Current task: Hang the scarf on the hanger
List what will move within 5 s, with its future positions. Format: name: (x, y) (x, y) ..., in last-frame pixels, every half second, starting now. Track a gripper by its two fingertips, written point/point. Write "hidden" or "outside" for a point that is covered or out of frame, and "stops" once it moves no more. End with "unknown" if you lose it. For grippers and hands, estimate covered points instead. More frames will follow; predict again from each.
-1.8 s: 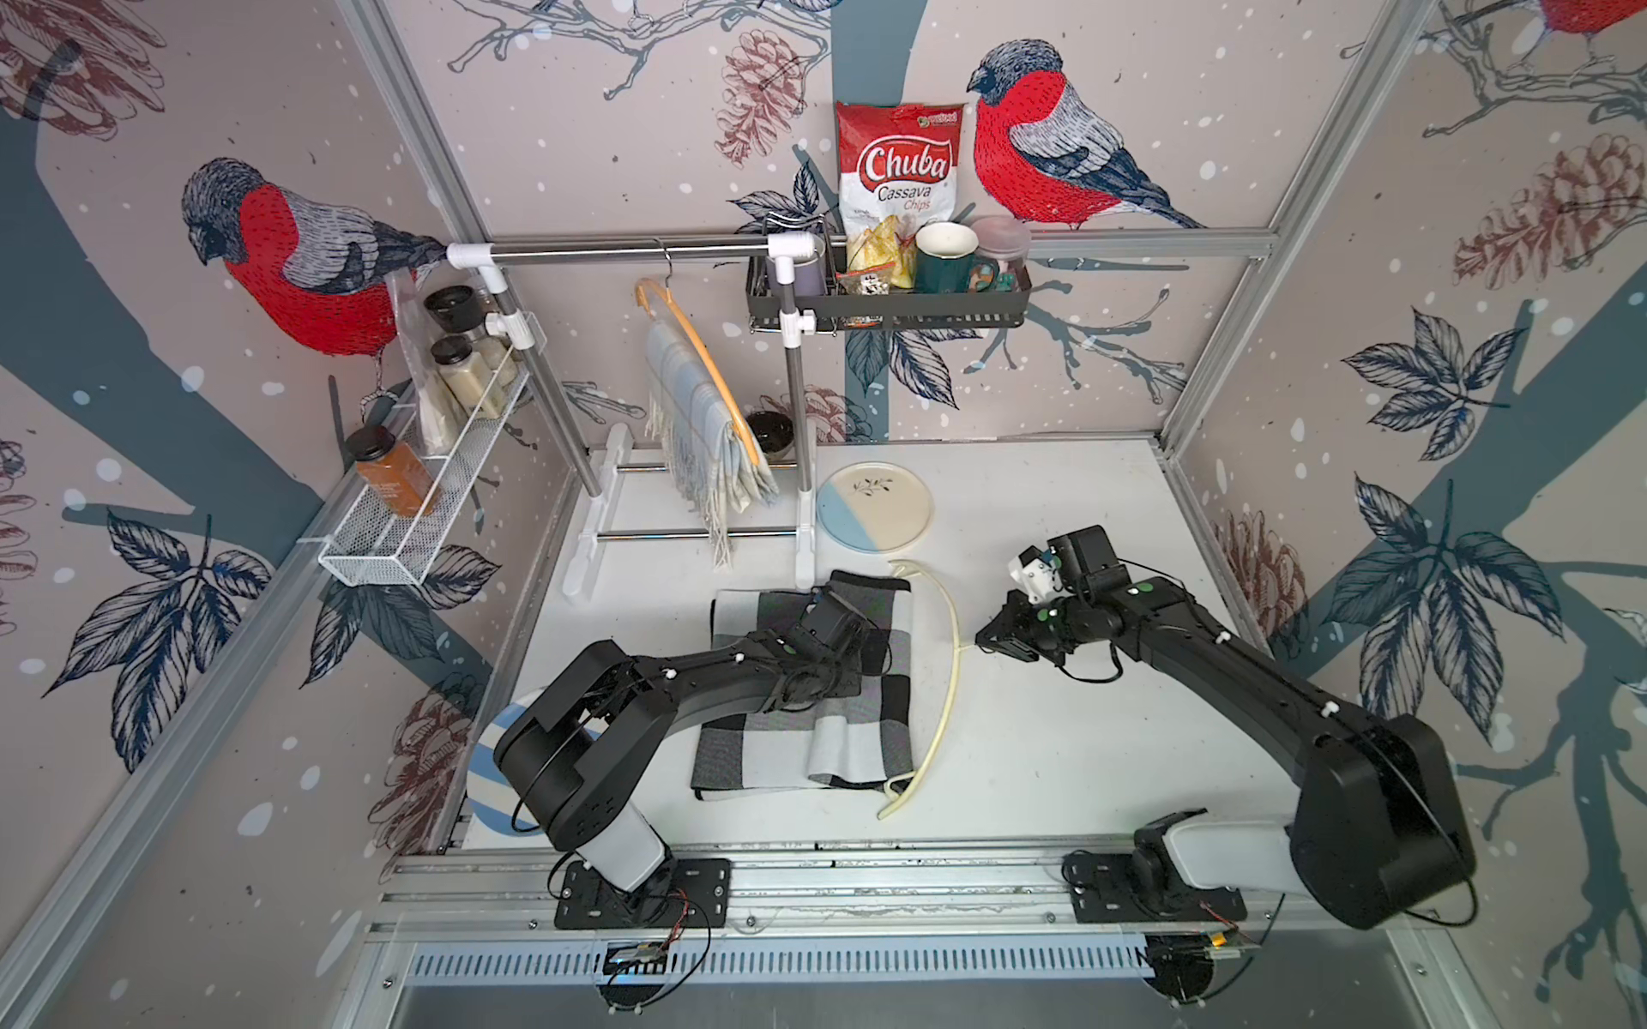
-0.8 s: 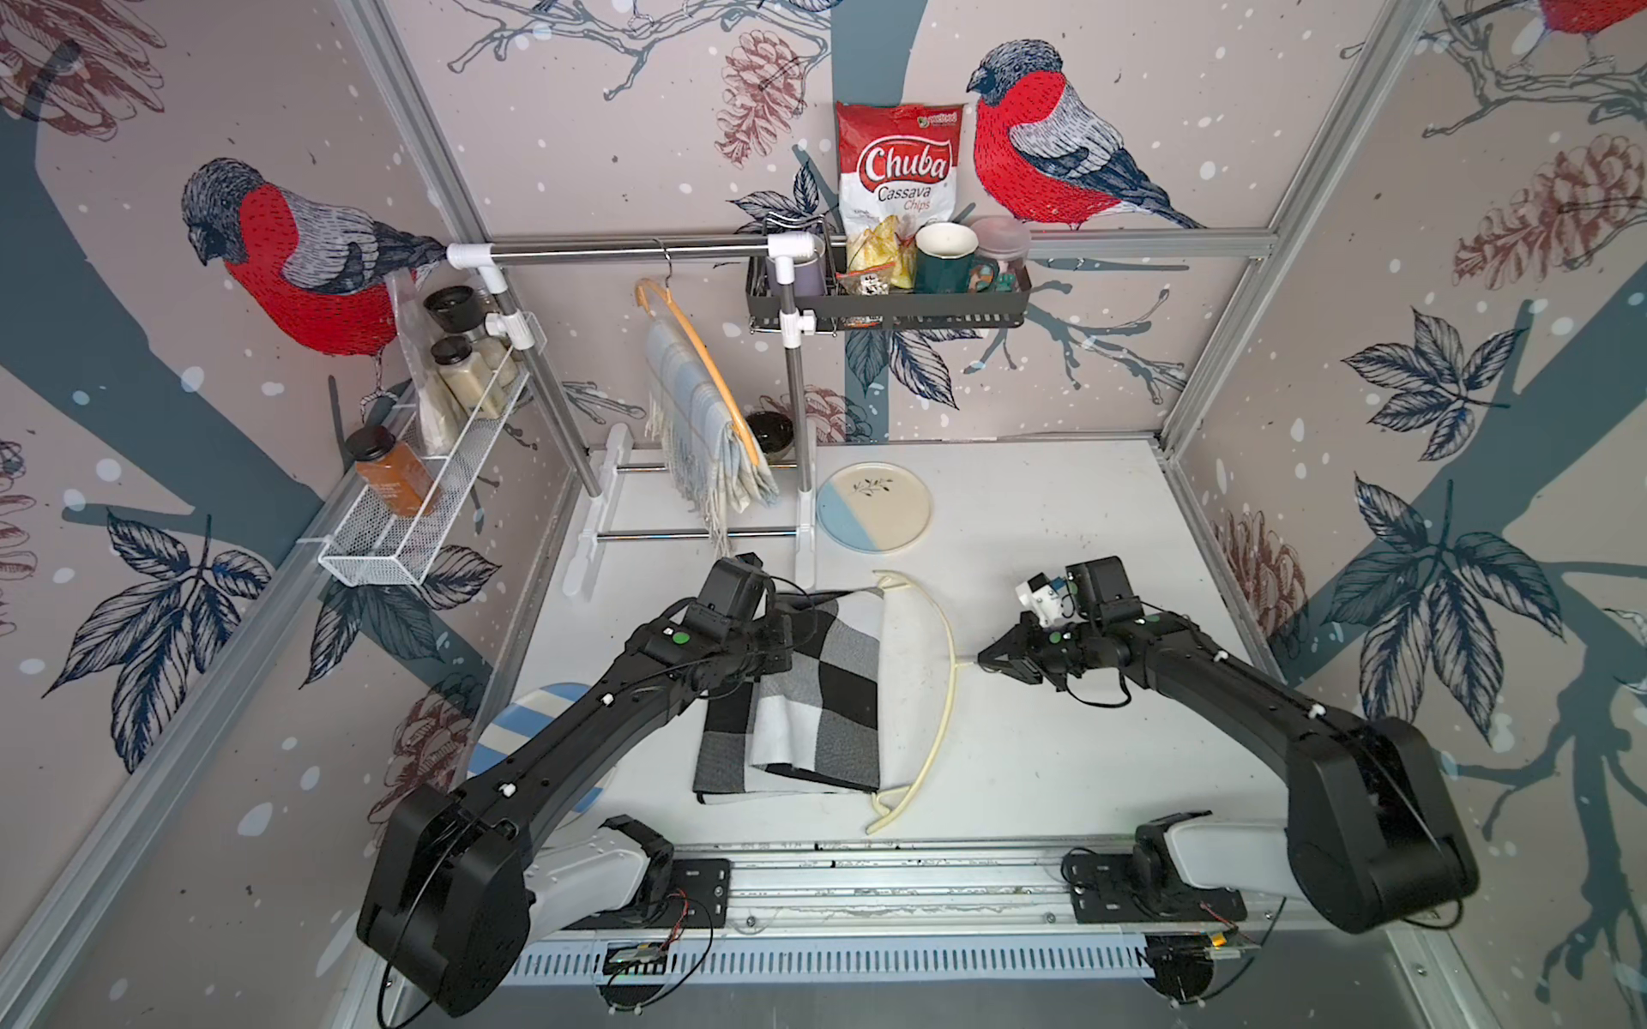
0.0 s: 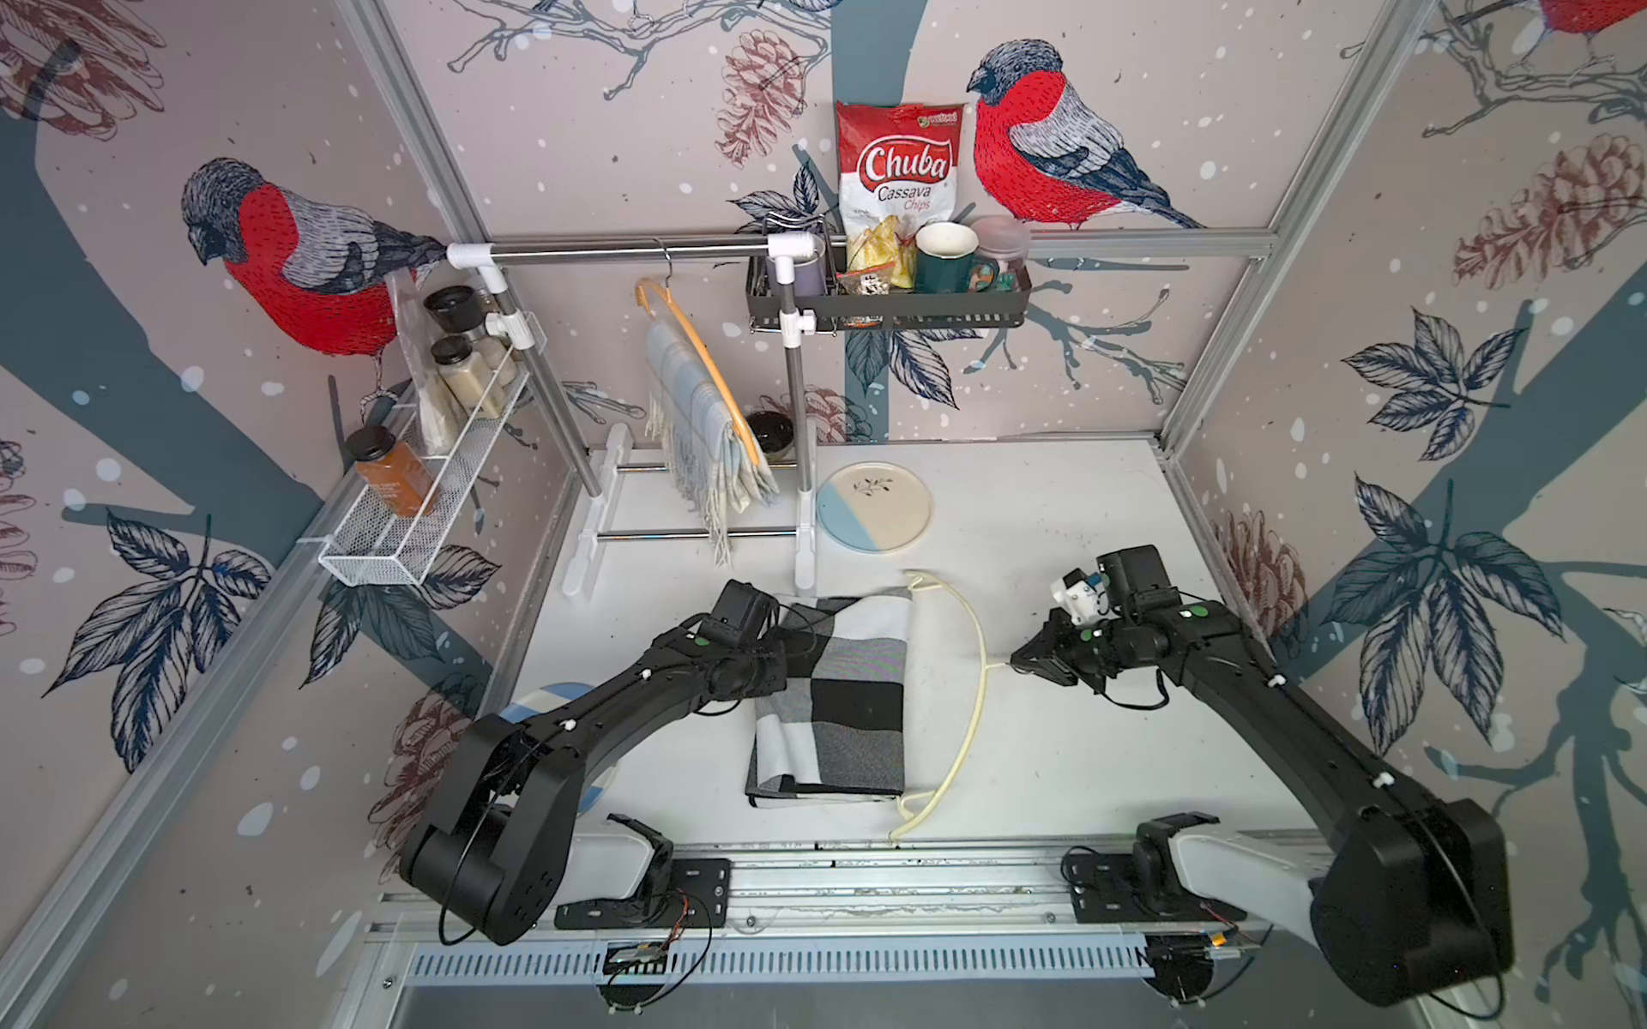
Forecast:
black and grey checked scarf: (831, 697) (834, 697) (838, 697) (854, 688) (890, 672) (913, 666) (907, 669) (900, 669) (893, 669) (883, 633) (952, 535)
cream hanger: (950, 702) (949, 702) (947, 702) (953, 679) (956, 642) (950, 633) (945, 632) (922, 626) (899, 620) (893, 581) (942, 489)
robot's left gripper: (768, 674)/(771, 674) (774, 652)/(777, 651) (772, 653)/(776, 653) (756, 671)/(798, 661) (795, 626)/(840, 623) (916, 657)/(964, 692) (953, 694)/(974, 711) (940, 688)/(945, 691) (908, 654)/(917, 658) (909, 610)/(918, 612) (964, 527)/(973, 527)
robot's right gripper: (1015, 660)/(1017, 662) (997, 674)/(999, 676) (1007, 668)/(1010, 670) (1013, 636)/(1015, 638) (1014, 567)/(1015, 569) (1005, 557)/(1006, 559) (1004, 559)/(1005, 561) (1004, 557)/(1005, 559) (1051, 494)/(1073, 512) (993, 664)/(1007, 629) (910, 782)/(924, 721)

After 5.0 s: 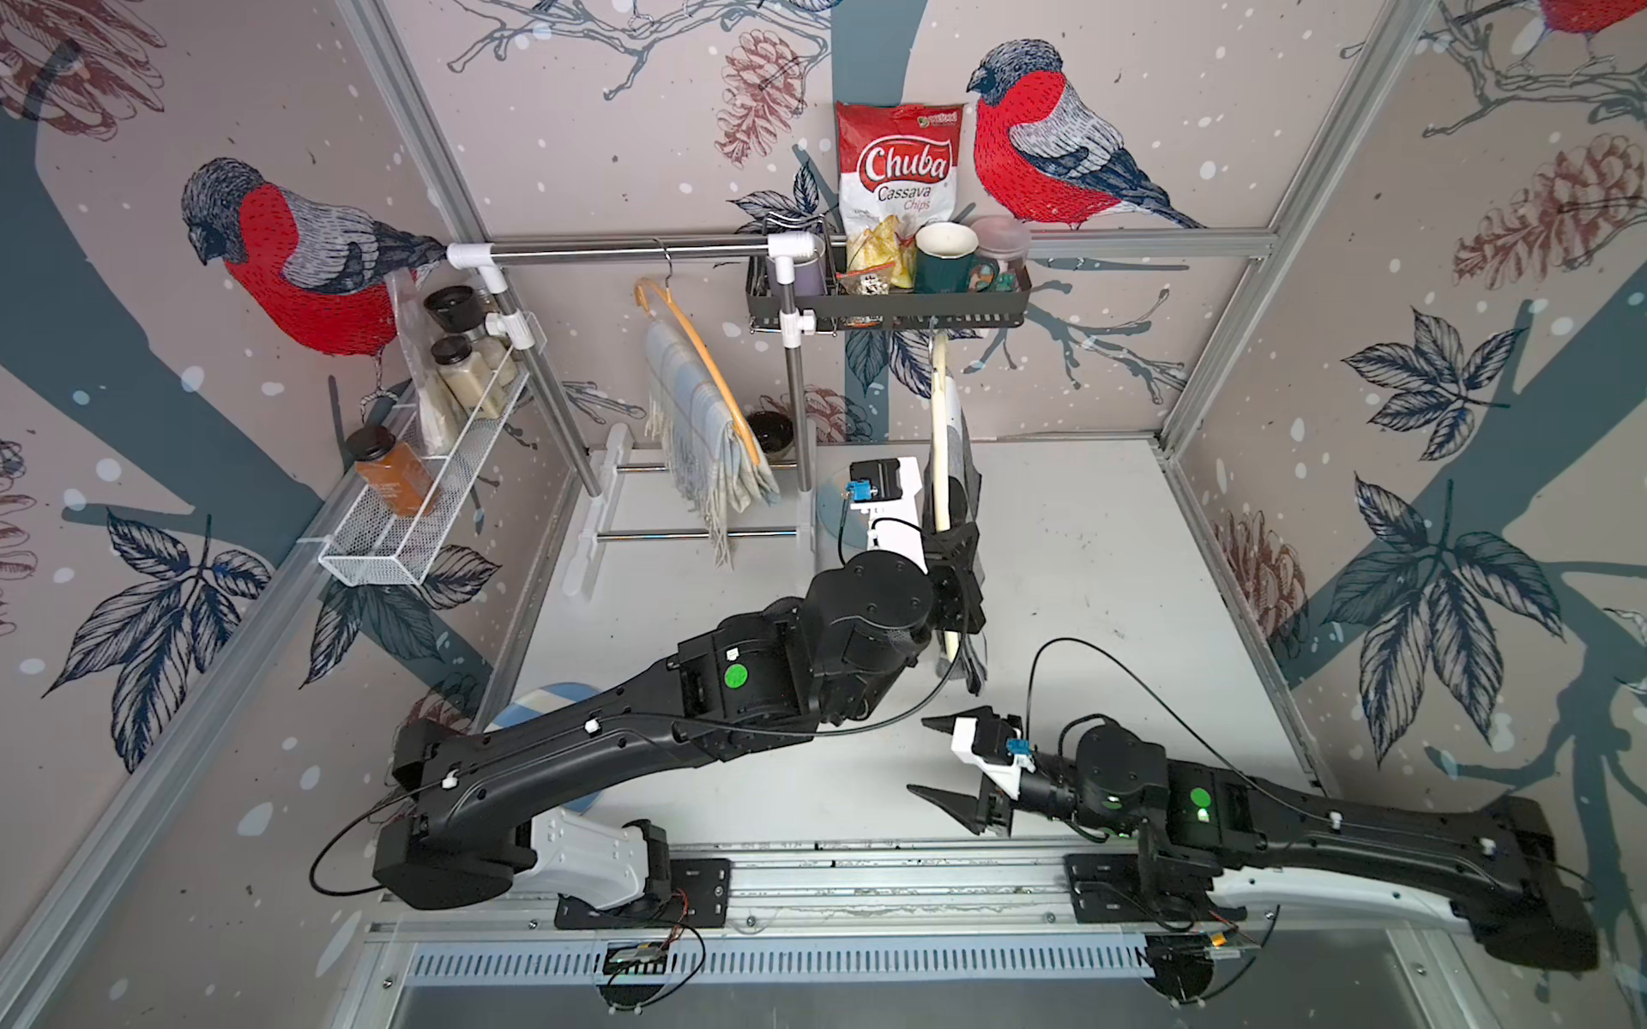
black and grey checked scarf: (952, 535) (919, 494) (925, 490) (932, 486) (926, 484) (932, 484) (932, 482) (932, 480) (931, 478) (925, 483) (903, 548)
cream hanger: (942, 489) (932, 453) (935, 449) (939, 445) (937, 442) (939, 442) (941, 442) (943, 442) (943, 442) (937, 446) (904, 501)
robot's left gripper: (964, 527)/(973, 527) (961, 495)/(971, 494) (973, 487)/(984, 486) (970, 486)/(980, 485) (968, 482)/(978, 481) (968, 482)/(979, 481) (968, 482)/(978, 481) (973, 479)/(983, 478) (976, 477)/(987, 476) (968, 473)/(978, 471) (934, 497)/(943, 495)
robot's right gripper: (910, 782)/(924, 721) (918, 709)/(943, 661) (916, 687)/(942, 642) (912, 665)/(938, 624) (914, 684)/(938, 643) (910, 659)/(931, 625) (915, 653)/(938, 620) (910, 637)/(935, 607) (919, 604)/(921, 602) (931, 628)/(933, 626) (934, 659)/(976, 614)

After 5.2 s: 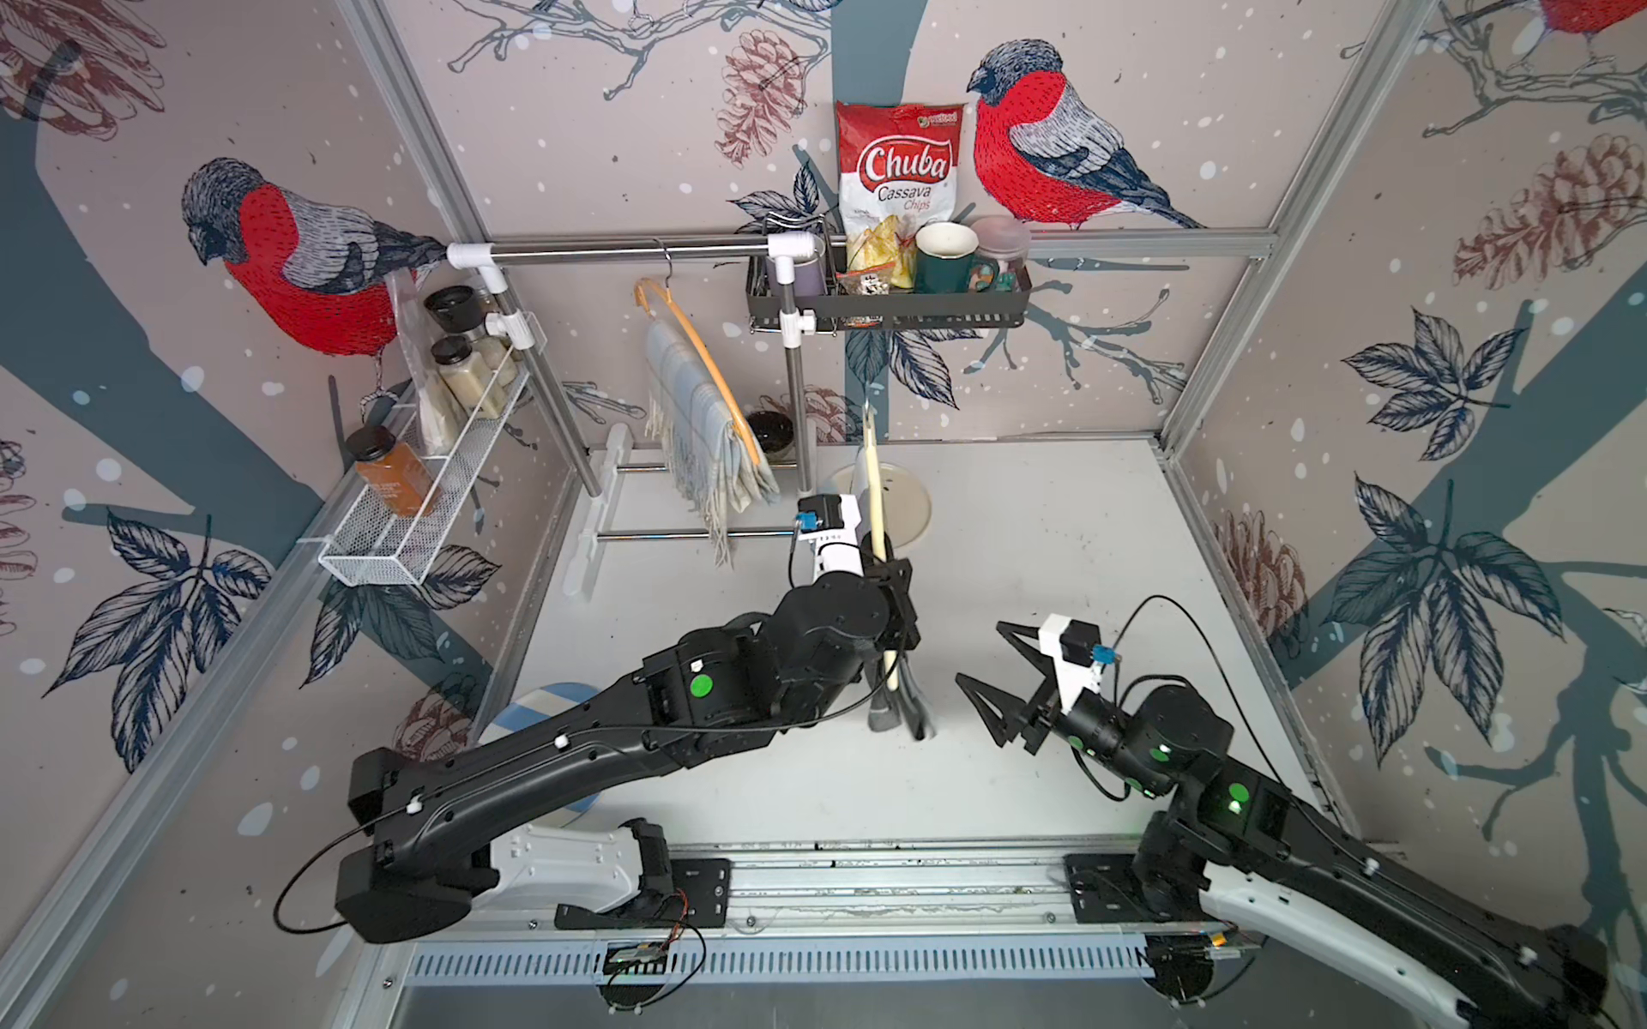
black and grey checked scarf: (888, 607) (811, 677) (664, 630) (723, 599) (676, 503) (667, 467) (665, 465) (648, 463) (633, 452) (624, 438) (617, 432)
cream hanger: (880, 551) (764, 638) (643, 587) (672, 538) (620, 418) (610, 375) (612, 370) (603, 378) (600, 376) (605, 365) (606, 360)
robot's left gripper: (899, 565)/(907, 564) (782, 657)/(789, 656) (676, 610)/(683, 607) (686, 540)/(693, 536) (634, 404)/(637, 398) (632, 355)/(634, 349) (636, 387)/(640, 382) (617, 365)/(620, 360) (535, 490)/(599, 446) (595, 659)/(661, 629) (621, 614)/(683, 602)
robot's right gripper: (958, 676)/(996, 628) (961, 699)/(1000, 646) (956, 699)/(995, 647) (960, 696)/(999, 644) (963, 698)/(1003, 645) (957, 700)/(996, 647) (953, 700)/(993, 647) (952, 697)/(991, 644) (956, 694)/(1003, 643) (1055, 573)/(1124, 583) (1096, 586)/(1161, 607)

